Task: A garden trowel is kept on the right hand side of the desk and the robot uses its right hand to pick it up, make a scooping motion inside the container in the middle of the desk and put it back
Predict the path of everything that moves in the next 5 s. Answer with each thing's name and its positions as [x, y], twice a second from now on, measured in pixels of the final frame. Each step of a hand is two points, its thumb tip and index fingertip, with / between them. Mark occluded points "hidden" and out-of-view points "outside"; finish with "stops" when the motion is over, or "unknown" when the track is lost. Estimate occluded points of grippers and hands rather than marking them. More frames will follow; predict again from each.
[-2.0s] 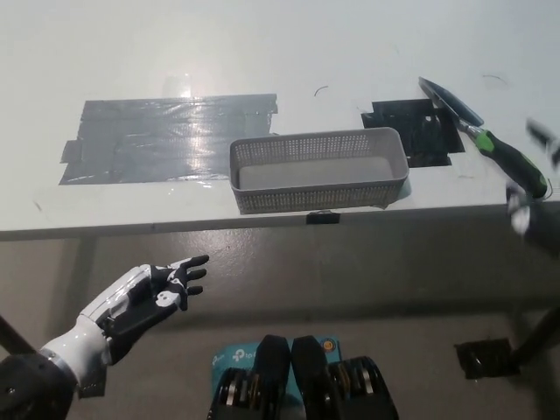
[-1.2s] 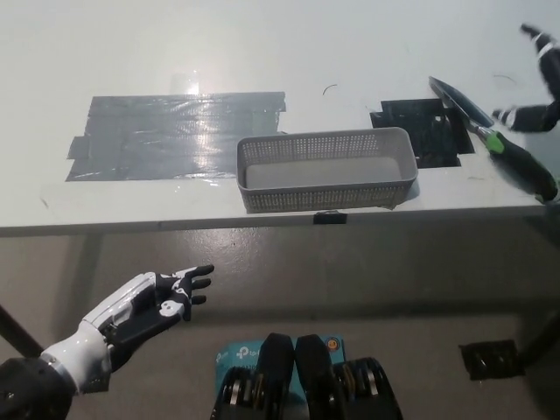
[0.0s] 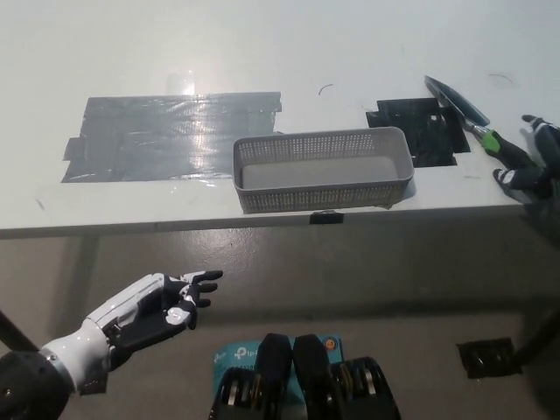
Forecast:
garden trowel with black and green handle: [492, 139] [479, 136] [480, 141] [482, 140] [491, 137] [499, 133] [499, 125] [502, 97] [499, 57] [437, 99] [456, 136]
left robot hand: [193, 327]/[222, 274] [194, 328]/[226, 273] [193, 331]/[227, 274] [194, 337]/[231, 278] [194, 343]/[233, 284] [193, 346]/[233, 286] [193, 350]/[233, 290] [191, 353]/[232, 294] stops
right robot hand: [495, 172]/[523, 117] [484, 174]/[487, 137] [497, 172]/[494, 138] [503, 166]/[495, 138] [506, 165]/[499, 138] [510, 165]/[505, 136] [514, 159]/[509, 131] [528, 131]/[517, 99] [533, 89]/[517, 49] [483, 123]/[454, 86] [502, 154]/[473, 124]

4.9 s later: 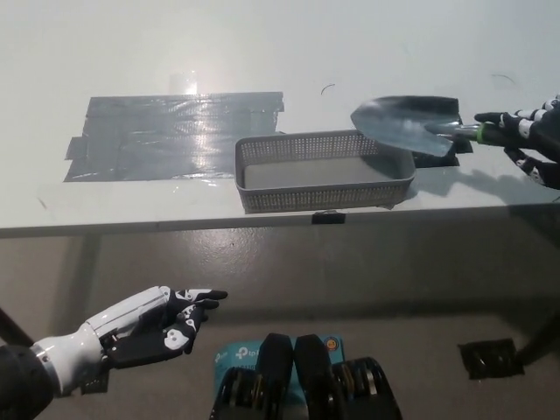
garden trowel with black and green handle: [460, 130] [441, 158] [449, 138] [411, 117] [428, 129] [433, 131] [402, 142] [363, 157] [350, 164] [359, 89] [400, 25]
left robot hand: [187, 353]/[227, 294] [189, 352]/[229, 293] [194, 352]/[233, 294] [201, 349]/[241, 291] [205, 342]/[246, 284] [210, 336]/[252, 279] [215, 336]/[258, 278] [218, 337]/[263, 280] [219, 346]/[263, 290] [219, 355]/[262, 300] [213, 365]/[256, 309]
right robot hand: [506, 150]/[475, 117] [485, 172]/[463, 149] [496, 146]/[462, 123] [463, 122]/[421, 101] [474, 128]/[440, 108] [476, 129]/[445, 110] [449, 142]/[417, 124] [413, 163]/[380, 140] [399, 178]/[381, 147] [411, 113]/[409, 78] [448, 55]/[455, 20]

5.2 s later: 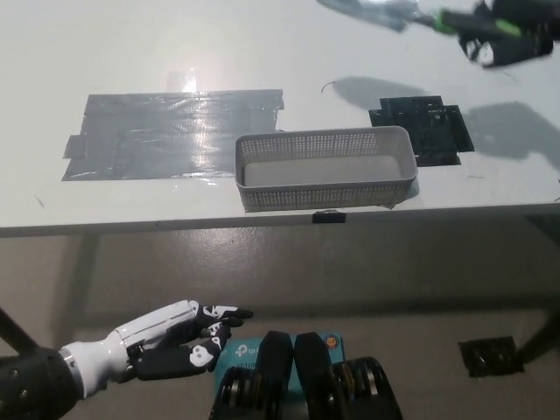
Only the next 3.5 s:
garden trowel with black and green handle: [425, 17] [464, 136] [451, 143] stops
left robot hand: [210, 369]/[253, 313] [199, 379]/[239, 321] [192, 388]/[234, 329] [189, 396]/[230, 337] stops
right robot hand: [468, 46]/[478, 11] [497, 158]/[510, 132] [487, 172]/[493, 141] [492, 180]/[487, 109] [503, 181]/[502, 98] [487, 320]/[484, 263] [489, 332]/[487, 283] [493, 331]/[489, 283]

